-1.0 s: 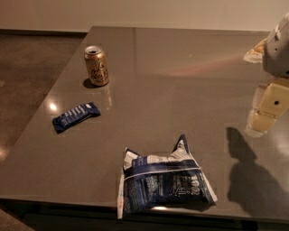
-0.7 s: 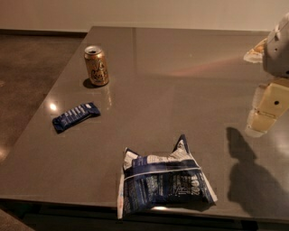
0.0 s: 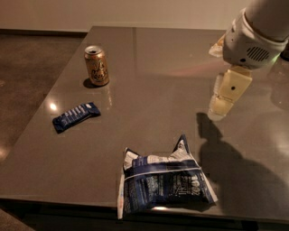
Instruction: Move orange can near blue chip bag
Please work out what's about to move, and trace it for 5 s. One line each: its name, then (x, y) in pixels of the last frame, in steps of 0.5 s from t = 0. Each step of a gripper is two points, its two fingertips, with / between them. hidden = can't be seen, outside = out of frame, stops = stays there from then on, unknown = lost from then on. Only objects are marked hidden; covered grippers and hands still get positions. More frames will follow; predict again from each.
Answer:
orange can: (97, 66) (97, 66) (97, 66) (97, 66) (97, 66) (97, 66) (97, 66) (97, 66) (97, 66) (98, 64) (104, 63)
robot gripper: (214, 117)/(211, 52) (179, 108)/(183, 51) (149, 97)/(163, 49) (129, 89)/(147, 45) (109, 81)/(130, 42) (94, 75)/(117, 39) (89, 76)/(112, 40) (84, 78)/(107, 42) (80, 75)/(104, 41) (87, 67)/(101, 47) (95, 64)/(105, 48)

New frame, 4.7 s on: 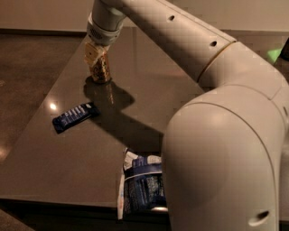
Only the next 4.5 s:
orange can: (98, 63) (107, 62) (116, 61) (130, 67) (143, 74) (156, 81) (164, 91) (164, 96) (161, 107) (156, 118)
robot gripper: (89, 65)/(100, 49) (98, 63)/(107, 48) (107, 62)/(115, 46) (122, 69)/(128, 52) (137, 76)/(141, 57) (152, 85)/(153, 64) (164, 96)/(159, 73) (164, 101)/(159, 77) (162, 113)/(155, 87) (160, 124)/(150, 98)

